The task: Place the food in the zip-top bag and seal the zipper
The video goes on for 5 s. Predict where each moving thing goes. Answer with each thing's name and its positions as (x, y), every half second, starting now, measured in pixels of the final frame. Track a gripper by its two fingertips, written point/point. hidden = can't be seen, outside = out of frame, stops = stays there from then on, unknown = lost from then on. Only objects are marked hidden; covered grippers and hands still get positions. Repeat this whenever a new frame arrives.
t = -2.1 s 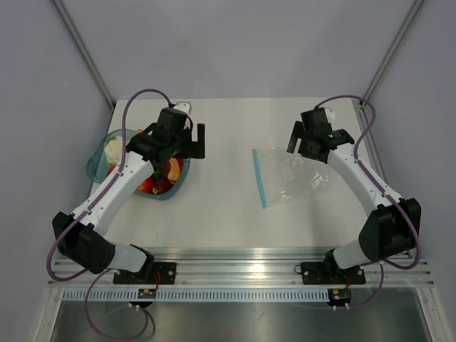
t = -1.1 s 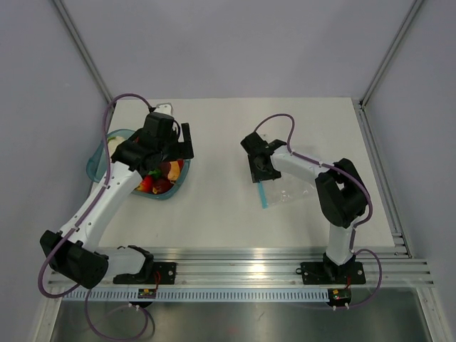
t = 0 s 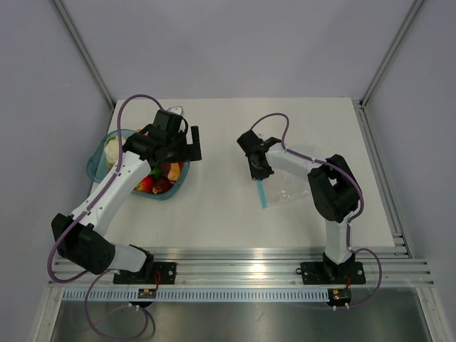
clear zip-top bag with blue zipper: (292, 175) (293, 175) (293, 175) (294, 175) (294, 175) (294, 174) (294, 173) (290, 169) (279, 162) (271, 157) (264, 154)
robot's left gripper: (175, 158)/(200, 156) (178, 160)/(203, 158) (180, 159)/(204, 158) (185, 158)/(209, 156) (186, 160)/(210, 158) (186, 161)/(210, 159) (187, 160)/(211, 158) (190, 160)/(213, 158) (210, 164)/(229, 159) (227, 167)/(243, 161) (236, 153)/(236, 153)
robot's right gripper: (261, 179)/(261, 179) (254, 179)/(266, 177) (261, 181)/(261, 181) (256, 173)/(264, 172) (262, 189)/(275, 186) (261, 193)/(272, 189) (266, 190)/(266, 190) (262, 180)/(262, 180) (249, 166)/(249, 166) (245, 164)/(245, 164) (255, 164)/(255, 164)

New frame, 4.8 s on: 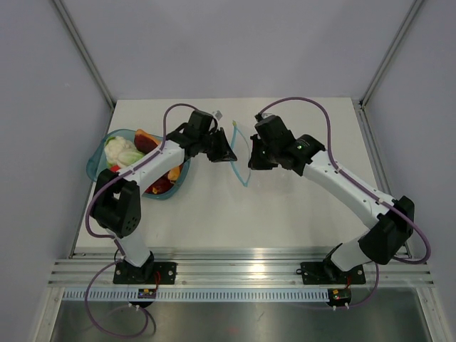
clear zip-top bag with blue zipper: (267, 157) (257, 145) (247, 152) (245, 155) (249, 158) (253, 158) (257, 159) stops
robot's left gripper: (236, 159)/(237, 159) (222, 142)/(222, 142) (223, 148)/(223, 148) (226, 150)/(226, 150) (227, 147)/(227, 148) (216, 141)/(235, 142) (176, 133)/(195, 128) (130, 160)/(146, 146) (134, 162)/(149, 149) (128, 144)/(146, 130) (134, 146)/(149, 134)
robot's right gripper: (250, 165)/(250, 165) (258, 153)/(258, 153) (239, 148)/(252, 149) (240, 140)/(240, 140) (256, 140)/(256, 140) (253, 137)/(253, 137) (252, 143)/(252, 143) (251, 146)/(251, 146) stops

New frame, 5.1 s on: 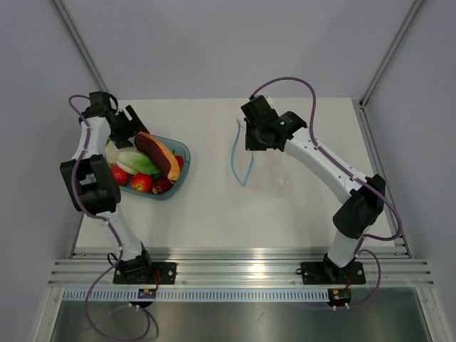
clear zip-top bag with blue zipper: (261, 160) (261, 160) (259, 161) (250, 162) (239, 162) (235, 157) (228, 146) (230, 147) (233, 149) (235, 157) (237, 158)
brown and orange meat slab: (158, 155) (158, 155) (159, 143) (175, 122) (198, 118) (209, 126) (217, 137) (222, 147) (227, 156) (230, 166) (234, 167)
robot's left gripper: (133, 144)/(148, 132) (143, 147)/(151, 140) (141, 127)/(142, 127) (172, 102)/(173, 101) (182, 96)/(184, 95) (198, 106)/(201, 105) (209, 118)/(212, 117) (211, 132)/(234, 131) (183, 127)/(200, 123) (149, 142)/(162, 135) (148, 174)/(166, 166)
robot's right gripper: (251, 147)/(251, 147) (251, 147)/(251, 147) (249, 149)/(249, 149) (235, 144)/(235, 144) (229, 145)/(229, 145) (227, 138)/(227, 138) (223, 127)/(223, 127) (226, 125)/(226, 125) (227, 124)/(227, 124) (234, 134)/(234, 134) (235, 135)/(235, 135)

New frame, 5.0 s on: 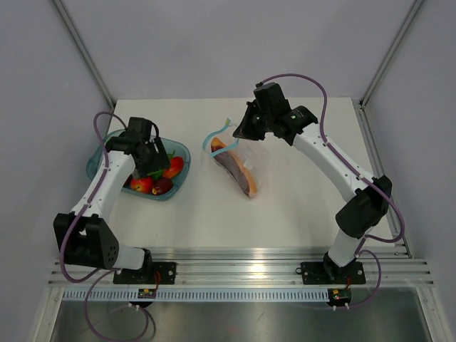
clear zip-top bag with blue zipper: (237, 158) (237, 158) (237, 157) (237, 157) (234, 157) (228, 161) (230, 165) (231, 166) (233, 167) (229, 166) (222, 165)
brown and orange meat slab: (234, 167) (234, 167) (234, 167) (234, 167) (230, 167) (225, 170) (228, 174) (230, 175) (233, 176) (229, 175) (222, 175)
dark red apple: (162, 186) (162, 187) (162, 187) (159, 176) (160, 173) (163, 179) (164, 187) (164, 188) (162, 180) (166, 163) (189, 159)
robot's left gripper: (147, 176)/(167, 168) (150, 190)/(171, 184) (153, 194)/(172, 187) (148, 179)/(167, 172) (147, 176)/(165, 170) (151, 175)/(165, 171) (149, 188)/(171, 182) (152, 191)/(175, 185) (151, 187)/(171, 180) (154, 164)/(175, 157) (184, 161)/(200, 155)
robot's right gripper: (235, 135)/(235, 135) (232, 135)/(232, 135) (232, 135)/(232, 135) (232, 135)/(232, 135) (229, 135)/(229, 135) (213, 143)/(213, 143) (214, 144)/(214, 144) (215, 146)/(215, 146) (216, 148)/(216, 148) (212, 143)/(212, 143) (206, 144)/(206, 144)

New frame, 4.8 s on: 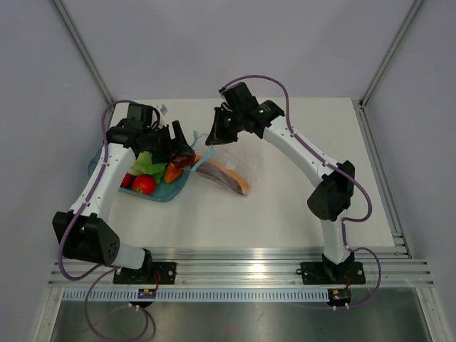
dark red apple: (183, 159) (201, 158) (231, 159) (237, 162) (238, 162) (237, 162) (233, 164) (235, 165) stops
bright red and yellow apple: (144, 185) (144, 185) (144, 185) (144, 185) (144, 185) (145, 185) (145, 171) (163, 166) (187, 165) (224, 174) (239, 179)
robot's left gripper: (174, 160)/(192, 153) (196, 164)/(214, 157) (182, 155)/(195, 152) (142, 170)/(159, 163) (132, 188)/(155, 180) (135, 190)/(155, 184) (134, 173)/(155, 166) (152, 168)/(171, 161) (179, 163)/(197, 158) (189, 161)/(210, 156) (176, 168)/(185, 166)

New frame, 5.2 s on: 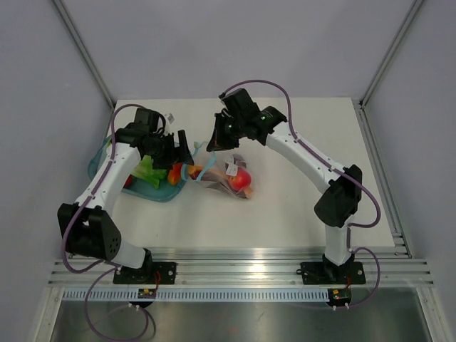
clear zip-top bag with blue zipper: (220, 170) (220, 170) (225, 168) (232, 165) (233, 168) (231, 173) (229, 173) (229, 173) (226, 174) (223, 176) (227, 182)
brown and orange meat slab: (220, 180) (219, 181) (223, 181) (229, 174) (228, 174) (226, 177) (224, 177) (224, 177) (220, 179) (217, 183) (222, 190)
dark red apple: (236, 164) (236, 165) (238, 166) (250, 159) (244, 163) (233, 168) (230, 168) (228, 169) (227, 174) (227, 180) (228, 185)
bright red and yellow apple: (239, 180) (239, 181) (242, 181) (249, 179) (247, 182) (242, 185) (239, 185) (239, 185) (237, 189) (236, 193) (239, 197)
robot's left gripper: (174, 168)/(194, 163) (183, 166)/(200, 164) (196, 162)/(197, 162) (211, 147)/(211, 147) (211, 145)/(211, 144) (211, 145)/(211, 145) (211, 143)/(211, 143) (210, 143)/(210, 143) (210, 143)/(210, 143) (181, 134)/(194, 118) (188, 130)/(202, 122)
robot's right gripper: (208, 149)/(208, 149) (209, 149)/(209, 149) (213, 150)/(213, 150) (212, 148)/(212, 148) (206, 160)/(218, 156) (213, 156)/(227, 151) (208, 160)/(227, 152) (209, 161)/(224, 154) (217, 160)/(217, 160) (217, 168)/(217, 168) (230, 169)/(230, 169)

